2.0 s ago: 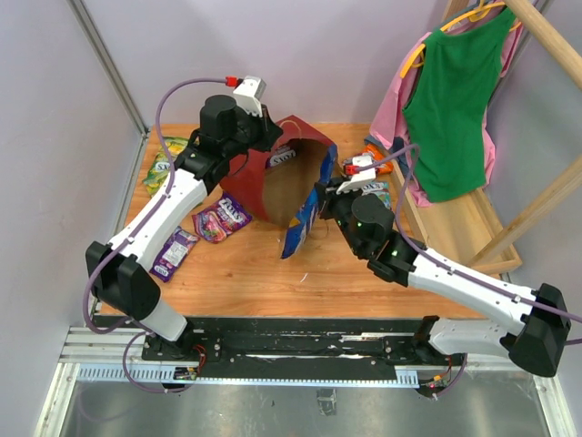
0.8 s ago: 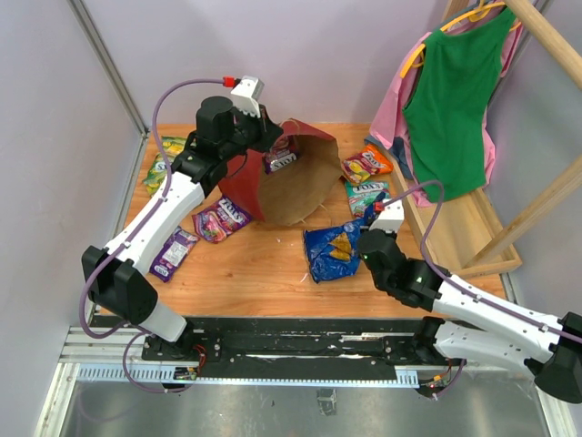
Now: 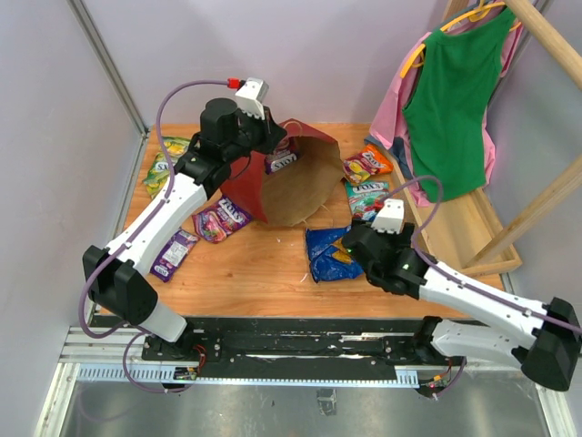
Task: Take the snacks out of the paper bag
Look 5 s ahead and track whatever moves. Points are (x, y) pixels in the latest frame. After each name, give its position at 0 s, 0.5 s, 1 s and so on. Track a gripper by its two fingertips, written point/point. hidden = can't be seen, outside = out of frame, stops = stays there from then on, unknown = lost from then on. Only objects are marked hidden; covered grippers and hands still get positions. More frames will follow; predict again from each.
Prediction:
blue Doritos bag: (356, 250) (360, 248) (362, 249) (362, 250) (363, 251) (364, 251) (370, 254) (383, 260) (391, 260) (388, 257) (386, 256)
robot's left gripper: (286, 131)/(286, 131) (284, 130)/(284, 130) (279, 132)/(279, 132) (278, 132)/(278, 132) (271, 132)/(271, 132) (267, 129)/(267, 129) (266, 129)/(266, 129) (264, 130)/(265, 130) (264, 130)/(265, 131) (263, 131)/(264, 131) (263, 135)/(263, 135)
robot's right gripper: (361, 234)/(395, 238) (355, 213)/(391, 221) (341, 210)/(374, 211) (388, 169)/(419, 178) (383, 164)/(419, 165) (306, 237)/(332, 224) (313, 258)/(337, 244) (336, 257)/(361, 247) (347, 262)/(372, 251) (317, 240)/(344, 223) (387, 209)/(421, 213)

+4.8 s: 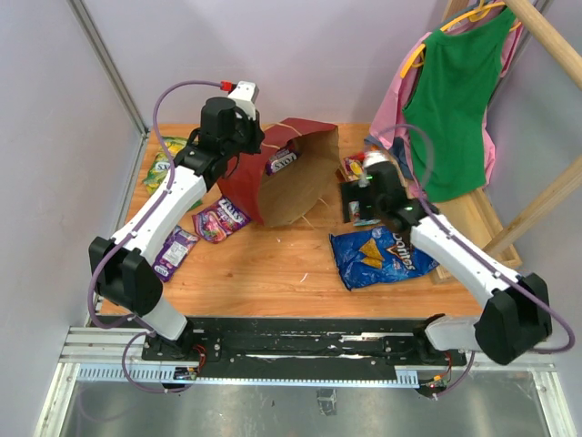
blue Doritos bag: (386, 256) (386, 255) (386, 255) (386, 254) (388, 246) (393, 247) stops
robot's right gripper: (344, 209)/(376, 203) (421, 212)/(451, 223) (419, 229)/(444, 239) (422, 232)/(429, 235) (430, 219)/(431, 219) (423, 210)/(447, 222) (379, 196)/(413, 200) (283, 199)/(310, 190) (260, 186)/(286, 184) (250, 167)/(276, 167) (261, 177)/(288, 178)

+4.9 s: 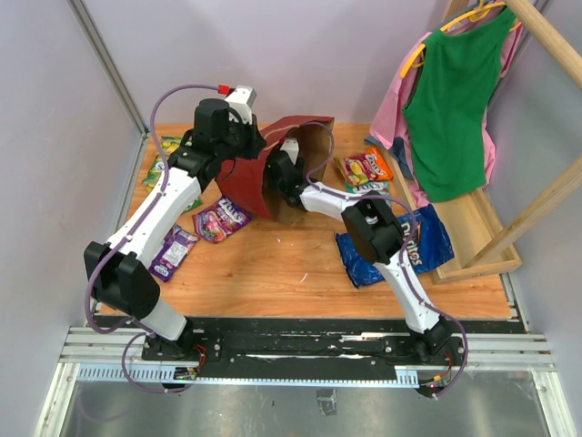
purple Fox's candy packet: hidden hidden hidden (279, 157) (279, 157) hidden hidden hidden (283, 166) stops
robot's right gripper: (261, 177)/(287, 178) (260, 171)/(286, 177) (275, 176)/(276, 176) (285, 178)/(286, 178) (269, 172)/(281, 184) (263, 155)/(274, 174) (262, 155)/(267, 164) (276, 160)/(276, 160) (283, 142)/(283, 143) (290, 143)/(292, 145) (270, 159)/(282, 166)

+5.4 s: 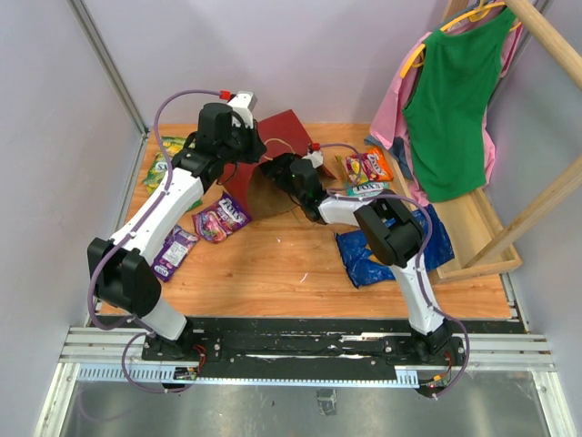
purple Fox's candy packet: hidden hidden (282, 166) (282, 166) (282, 166) (282, 166) (288, 172) (296, 194) (295, 223) (292, 247) (286, 259)
robot's right gripper: (261, 165)/(274, 175) (267, 167)/(279, 181) (272, 180)/(283, 194) (270, 174)/(279, 188) (276, 172)/(282, 187) (276, 171)/(278, 175) (282, 177)/(283, 178) (294, 204)/(295, 205) (296, 250)/(297, 249) (302, 262)/(303, 261) (297, 267)/(298, 267)

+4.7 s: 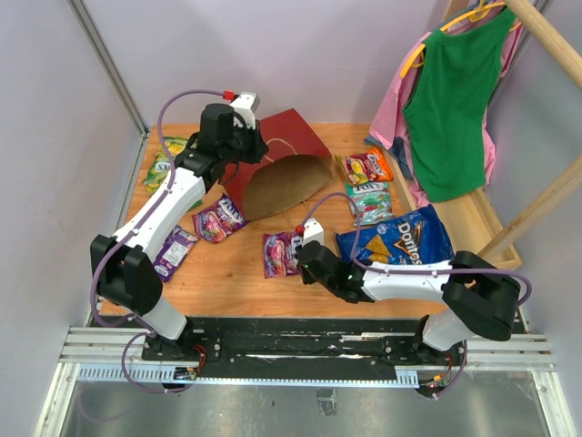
red paper bag: (277, 165) (277, 165) (277, 165) (277, 165) (277, 165) (277, 165) (278, 163) (279, 158) (279, 150) stops
purple Fox's candy packet: (288, 254) (285, 264) (278, 275) stops
robot's left gripper: (267, 148)/(268, 148) (272, 147)/(272, 148) (274, 149)/(275, 149) (275, 149)/(275, 149) (276, 151)/(276, 151) (276, 151)/(276, 152) (277, 150)/(277, 150) (276, 141)/(277, 141) (274, 115)/(275, 116) (259, 94)/(261, 94) (226, 73)/(257, 75)
robot's right gripper: (299, 265)/(300, 264) (294, 273)/(295, 272) (280, 287)/(309, 283) (310, 229)/(335, 231) (306, 221)/(315, 221) (299, 210)/(312, 211) (305, 209)/(306, 209) (309, 200)/(310, 200) (303, 163)/(303, 163) (301, 135)/(302, 135) (298, 135)/(299, 135)

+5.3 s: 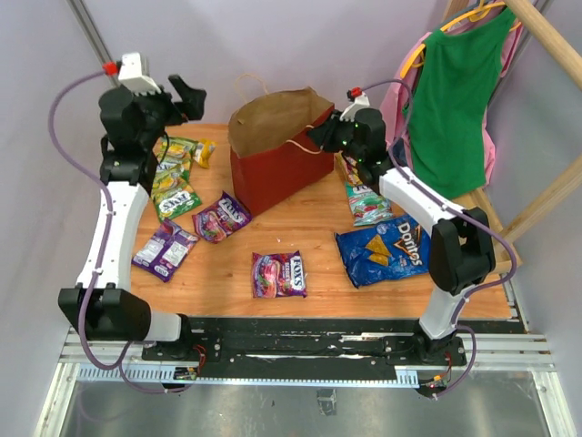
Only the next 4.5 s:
red paper bag: (280, 148) (285, 148) (287, 152) (287, 152) (285, 152) (286, 152) (288, 155) stops
robot's left gripper: (174, 95)/(206, 91) (199, 152)/(225, 149) (200, 156)/(219, 145) (200, 141)/(219, 132) (211, 141)/(230, 133) (231, 138)/(252, 132) (227, 145)/(250, 139) (226, 143)/(249, 137) (229, 143)/(252, 137) (235, 150)/(258, 144)
robot's right gripper: (308, 132)/(312, 132) (312, 117)/(338, 112) (248, 148)/(263, 122) (245, 178)/(257, 157) (249, 170)/(253, 163) (250, 167)/(251, 166) (246, 172)/(259, 154) (243, 169)/(256, 148) (243, 177)/(253, 162) (240, 175)/(245, 169)

